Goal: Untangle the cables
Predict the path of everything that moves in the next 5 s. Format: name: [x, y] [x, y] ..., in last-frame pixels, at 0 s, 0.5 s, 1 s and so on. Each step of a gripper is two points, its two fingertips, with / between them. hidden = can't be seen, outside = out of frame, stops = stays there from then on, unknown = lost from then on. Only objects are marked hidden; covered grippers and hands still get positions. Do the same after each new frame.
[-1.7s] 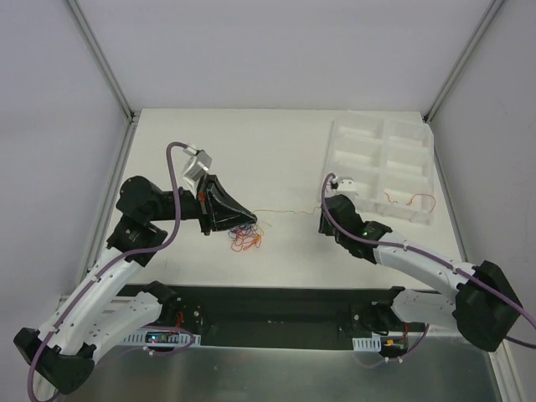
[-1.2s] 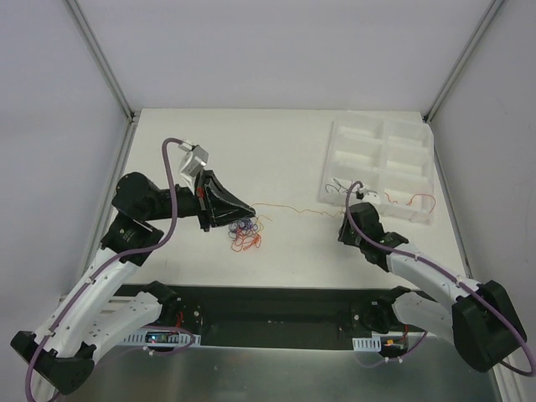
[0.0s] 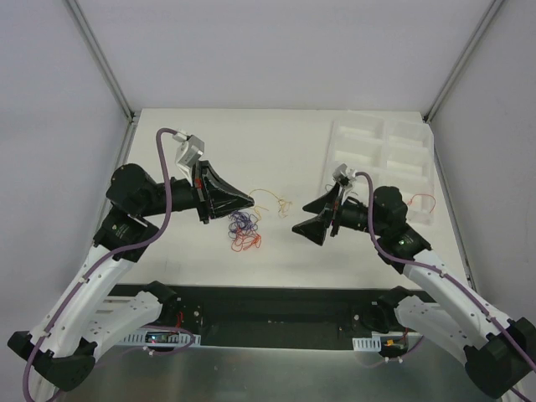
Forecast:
yellow cable: [271, 203] [266, 227] [264, 228] [263, 220] [266, 212] [271, 208] [273, 208] [274, 206] [275, 203] [273, 204] [263, 208]
robot's left gripper: [254, 198]/[254, 199] [257, 200]/[257, 201] [257, 200]/[257, 201] [257, 198]/[257, 199] [258, 190]/[258, 191] [263, 183]/[264, 184] [264, 183]/[264, 183] [266, 181]/[266, 181] [266, 180]/[266, 181] [266, 179]/[266, 180] [247, 164]/[247, 164]
robot's right gripper: [292, 227]/[303, 208] [252, 246]/[254, 227] [252, 246]/[253, 229] [258, 240]/[268, 226] [256, 240]/[275, 228] [260, 238]/[276, 230] [265, 246]/[280, 237] [261, 250]/[272, 240] [257, 245]/[266, 236] [261, 240]/[265, 236] [277, 244]/[277, 244]

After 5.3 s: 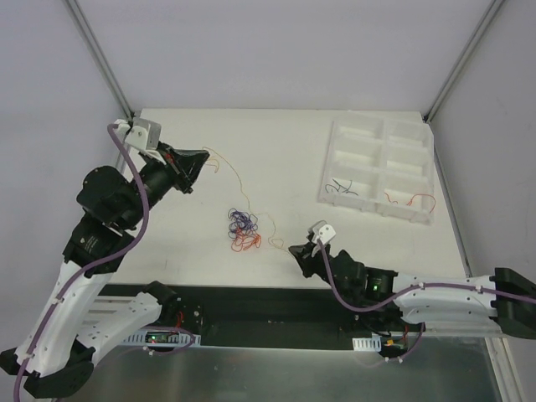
yellow cable: [247, 203] [229, 198] [249, 201] [282, 220] [290, 254] [287, 264] [333, 250] [326, 233] [313, 208] [314, 241] [313, 263]
robot's left gripper: [208, 150]/[209, 151] [145, 149]/[146, 149] [125, 152]/[127, 152] [277, 190]/[278, 191] [296, 227]/[304, 230] [255, 198]/[269, 205] [253, 170]/[268, 183] [245, 187]/[261, 198] [243, 183]/[258, 195] [258, 196]/[265, 200] [274, 205]/[282, 213]
robot's right gripper: [290, 248]/[290, 248] [323, 238]/[323, 238] [339, 236]/[339, 236] [345, 227]/[345, 227] [335, 228]/[335, 228] [350, 214]/[350, 214] [365, 182]/[365, 182] [349, 142]/[349, 142] [334, 160]/[334, 160] [313, 210]/[313, 210] [308, 218]/[308, 218]

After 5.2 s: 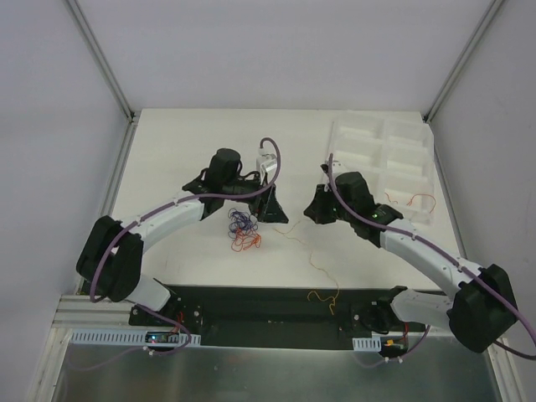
yellow cable: [312, 266] [312, 268] [299, 245] [293, 239] [295, 210] [293, 209] [289, 218] [284, 224] [278, 222] [275, 216] [275, 213]
robot's left gripper: [283, 209]/[289, 219] [294, 218]/[295, 219] [289, 187]/[290, 187] [283, 186]/[284, 187] [285, 189]/[285, 189] [298, 211]/[298, 212] [298, 227]/[303, 229] [300, 226]/[301, 226] [295, 211]/[296, 210] [291, 205]/[291, 204] [289, 199]/[289, 198]
robot's right gripper: [305, 212]/[305, 212] [298, 200]/[299, 200] [314, 228]/[335, 229] [302, 267]/[318, 264] [313, 233]/[313, 233] [302, 217]/[302, 217] [303, 218]/[303, 218] [301, 217]/[303, 219] [287, 226]/[305, 226] [271, 220]/[289, 219] [273, 209]/[286, 207]

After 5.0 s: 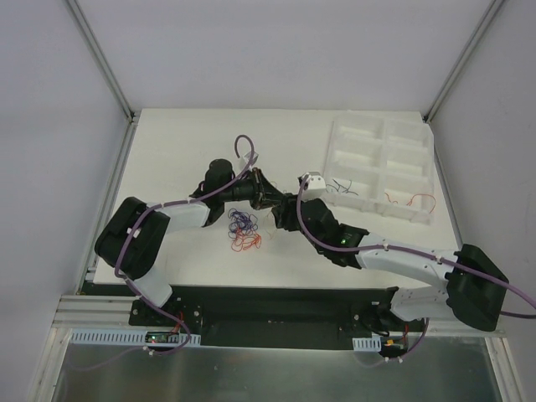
yellow cable: [275, 214] [277, 209] [278, 209] [311, 211] [326, 219] [317, 236] [313, 239] [316, 236] [332, 173] [364, 140] [375, 134]
robot's left gripper: [289, 199]/[289, 198] [291, 194]/[292, 194] [290, 197]/[291, 195] [277, 197]/[285, 191] [270, 192]/[279, 188] [275, 198]/[286, 195] [287, 201]/[292, 203] [281, 196]/[290, 202] [264, 175]/[279, 186] stops
robot's right gripper: [273, 209]/[286, 207] [272, 205]/[283, 201] [279, 204]/[279, 204] [309, 193]/[309, 193] [316, 196]/[316, 196] [289, 217]/[289, 217] [292, 212]/[292, 212] [303, 207]/[303, 207] [356, 100]/[356, 100] [385, 61]/[385, 61] [387, 78]/[387, 78]

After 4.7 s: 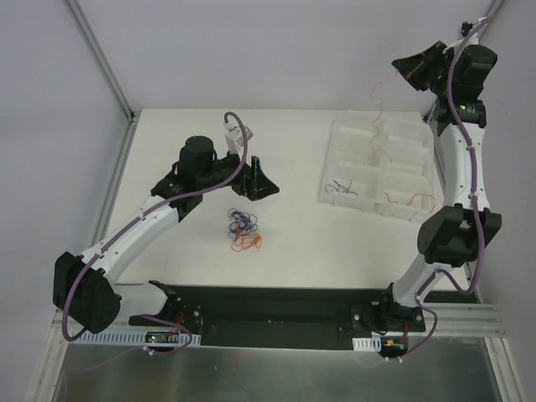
yellow cable: [379, 124] [371, 143] [366, 150] [363, 154] [359, 158] [357, 160] [354, 160] [353, 157] [356, 154] stops
robot's left gripper: [264, 178]/[279, 188] [264, 178]/[279, 188] [266, 180]/[280, 189] [266, 181]/[281, 190] [266, 180]/[280, 189] [266, 180]/[280, 189] [266, 180]/[281, 189] [267, 181]/[281, 190] [266, 180]/[280, 189] [266, 181]/[280, 189] [248, 179]/[264, 180]
robot's right gripper: [394, 62]/[394, 62] [378, 105]/[378, 105] [367, 148]/[367, 148] [373, 150]/[373, 150] [366, 155]/[367, 156] [362, 152]/[381, 158] [358, 171]/[369, 179] [363, 167]/[363, 167] [373, 154]/[373, 154] [379, 157]/[379, 157] [367, 161]/[373, 162]

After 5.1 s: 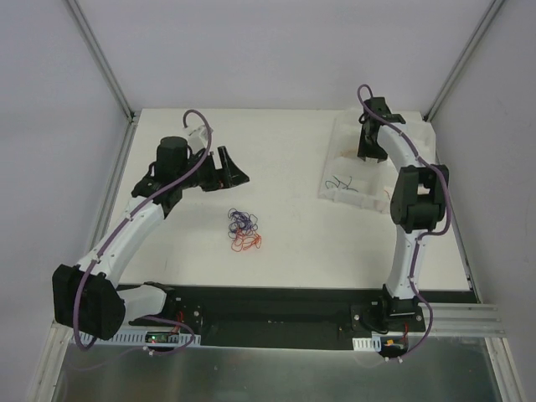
orange cable: [245, 240] [245, 240] [245, 240] [254, 241] [276, 238] [301, 234] [300, 238] [286, 246] [285, 256] stops
purple cable: [243, 222] [243, 222] [241, 223] [245, 223] [232, 219] [217, 215] [211, 214] [211, 214] hidden hidden [211, 214]
robot's left gripper: [231, 180]/[249, 178] [220, 207]/[236, 202] [228, 226]/[243, 220] [239, 222]/[242, 221] [221, 200]/[221, 200] [218, 202]/[234, 199] [279, 209]/[286, 225] [292, 217]/[294, 231] [296, 237]/[296, 238] [295, 242]/[295, 243] [294, 243]/[294, 243]
robot's right gripper: [367, 159]/[378, 160] [309, 183]/[331, 181] [249, 240]/[263, 236] [265, 239]/[265, 239] [320, 217]/[320, 217] [337, 219]/[337, 219] [308, 232]/[308, 232] [299, 237]/[299, 237] [298, 235]/[298, 235] [288, 238]/[290, 235] [288, 239]/[297, 228]

